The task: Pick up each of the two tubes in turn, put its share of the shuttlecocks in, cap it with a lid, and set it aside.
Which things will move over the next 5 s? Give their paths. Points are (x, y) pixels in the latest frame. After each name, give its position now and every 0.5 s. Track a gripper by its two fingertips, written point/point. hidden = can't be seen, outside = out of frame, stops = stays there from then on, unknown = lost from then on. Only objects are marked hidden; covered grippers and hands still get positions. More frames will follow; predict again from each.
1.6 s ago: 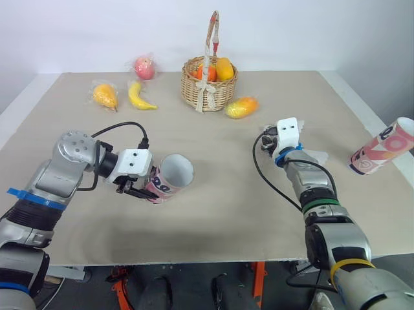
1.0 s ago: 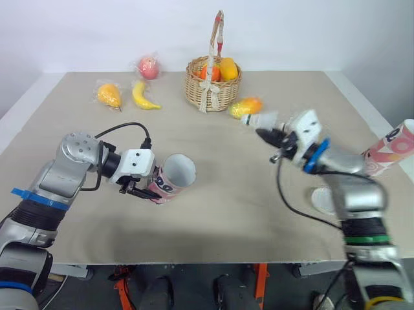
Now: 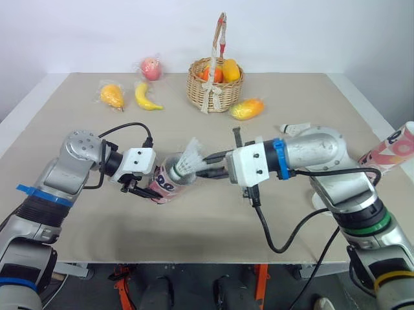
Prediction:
white shuttlecock: (188, 161) (181, 171) (176, 178) (177, 179) (177, 179) (177, 179) hidden hidden hidden hidden hidden
white shuttlecock: hidden hidden (317, 161) (317, 161) (312, 151) (235, 155) (191, 164) (181, 173) (179, 177) stops
left gripper: (163, 197)/(168, 173) (162, 200)/(167, 176) (161, 203)/(167, 178) (162, 203)/(168, 178) (162, 203)/(168, 178) (162, 203)/(168, 178) (163, 203)/(169, 178) (164, 203)/(170, 179) (164, 204)/(169, 179) stops
right gripper: (195, 174)/(202, 160) (270, 158)/(290, 147) (324, 151)/(353, 142) (299, 171)/(325, 161) (302, 157)/(310, 153) (231, 168)/(234, 164) (192, 179)/(197, 164) (233, 142)/(244, 120) (285, 125)/(303, 112) (297, 134)/(318, 125) (285, 142)/(305, 131)

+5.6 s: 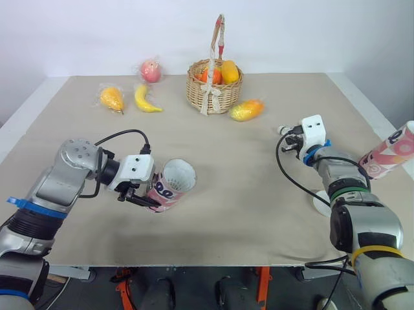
pink patterned tube: (171, 185) (171, 187) (172, 187) (173, 187) (175, 189) (185, 197) (188, 202) (185, 200) (184, 197) (184, 196) (189, 194)
white shuttlecock: (293, 133) (247, 136) (223, 151) (200, 166) (182, 180) (191, 187) (195, 191) (192, 189) (191, 186) (191, 185) (194, 183)
round white lid: (329, 204) (333, 207) (333, 207) (333, 207) (332, 206) (329, 205) (325, 204) (321, 203) (320, 202) hidden (324, 203)
left gripper: (161, 205)/(167, 181) (162, 207)/(168, 183) (162, 207)/(168, 183) (163, 207)/(169, 183) (165, 209)/(172, 184) (175, 218)/(182, 193) (178, 223)/(187, 198) (174, 221)/(184, 196) (173, 218)/(183, 194) (174, 216)/(183, 193) (181, 216)/(188, 192)
right gripper: (282, 146)/(290, 133) (248, 146)/(252, 143) (237, 158)/(238, 141) (226, 171)/(223, 140) (219, 180)/(214, 142) (230, 176)/(228, 159) (224, 177)/(224, 173) (197, 186)/(195, 183) (183, 193)/(181, 190) (190, 183)/(188, 179) (231, 148)/(230, 143)

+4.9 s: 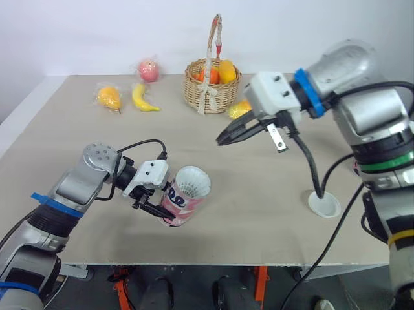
pink patterned tube: (185, 196) (204, 188) (214, 188) (215, 191) (215, 191) (215, 191) (215, 191) (215, 191) (214, 191) stops
white shuttlecock: (191, 185) (206, 176) (214, 176) (215, 179) (215, 179) (215, 179) hidden hidden hidden hidden hidden
round white lid: (324, 203) (324, 203) (323, 202) (322, 201) (309, 190) (288, 172) (239, 175) (218, 175) (217, 174) (215, 175) (212, 174)
left gripper: (175, 217)/(184, 193) (203, 210)/(204, 187) (216, 211)/(214, 187) (217, 213)/(215, 189) (216, 213)/(215, 189) (215, 212)/(214, 189) (214, 212)/(214, 188) (214, 212)/(213, 188) (213, 211)/(213, 188) stops
right gripper: (219, 145)/(217, 140) (283, 161)/(284, 155) (318, 182)/(321, 166) (318, 197)/(323, 176) (302, 185)/(306, 171) (281, 160)/(283, 154) (232, 167)/(231, 161) (210, 167)/(208, 162) (207, 163)/(204, 160) (205, 164)/(203, 160) (203, 167)/(197, 156)

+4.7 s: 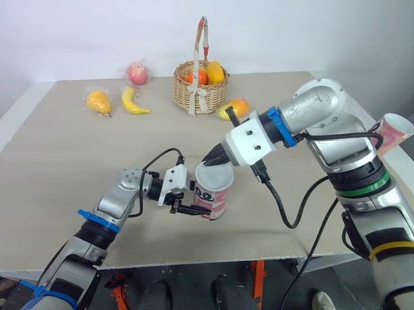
pink patterned tube: (213, 191) (210, 191) (210, 191) (210, 191) (210, 191) (212, 191) (215, 191) (218, 191) (224, 190) (216, 190) (217, 188)
round white lid: (215, 175) (211, 174) (211, 174) (211, 174) (210, 174) (212, 174) (216, 175) (220, 175) (228, 176) (217, 173) (218, 171)
left gripper: (212, 211)/(211, 188) (210, 211)/(209, 189) (210, 212)/(209, 189) (209, 212)/(209, 189) (209, 212)/(209, 189) (209, 214)/(208, 189) (194, 218)/(195, 190) (180, 221)/(182, 191) (166, 222)/(166, 190) (159, 222)/(157, 190) (169, 208)/(164, 177)
right gripper: (204, 165)/(202, 161) (202, 168)/(194, 152) (207, 174)/(202, 164) (210, 178)/(208, 173) (214, 166)/(212, 162) (244, 130)/(244, 123) (246, 164)/(248, 148) (248, 199)/(253, 172) (228, 218)/(236, 188) (215, 220)/(220, 190) (207, 211)/(215, 185)

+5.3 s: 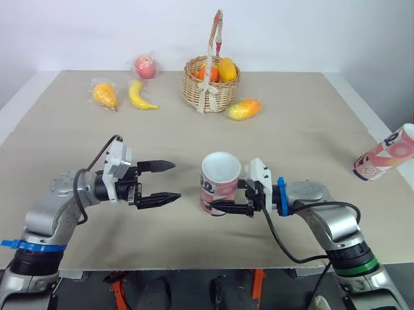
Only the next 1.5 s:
pink patterned tube: (219, 183) (262, 167) (305, 151) (331, 141)
round white lid: (221, 167) (270, 149) (319, 131) (349, 120)
left gripper: (181, 195)/(176, 165) (200, 178)/(191, 152) (218, 161)/(206, 138) (230, 150)/(215, 130)
right gripper: (209, 204)/(217, 183) (245, 190)/(258, 172) (281, 175)/(298, 161) (302, 167)/(323, 154)

